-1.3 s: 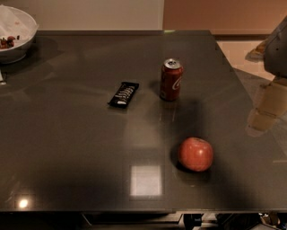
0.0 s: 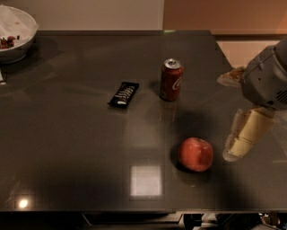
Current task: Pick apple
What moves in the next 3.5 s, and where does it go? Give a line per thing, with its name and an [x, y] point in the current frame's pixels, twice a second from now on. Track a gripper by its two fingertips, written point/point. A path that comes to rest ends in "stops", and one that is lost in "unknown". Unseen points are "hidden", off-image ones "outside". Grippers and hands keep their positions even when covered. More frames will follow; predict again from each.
red apple: [196, 154] [196, 154] [196, 154] [196, 154] [196, 153] [198, 148] [204, 126] [208, 108]
robot gripper: [218, 80]/[228, 159] [207, 93]/[219, 172] [196, 106]/[211, 185] [192, 117]/[205, 180] [188, 127]/[198, 175] [187, 130]/[196, 166] [194, 107]/[204, 144] [198, 89]/[209, 126]

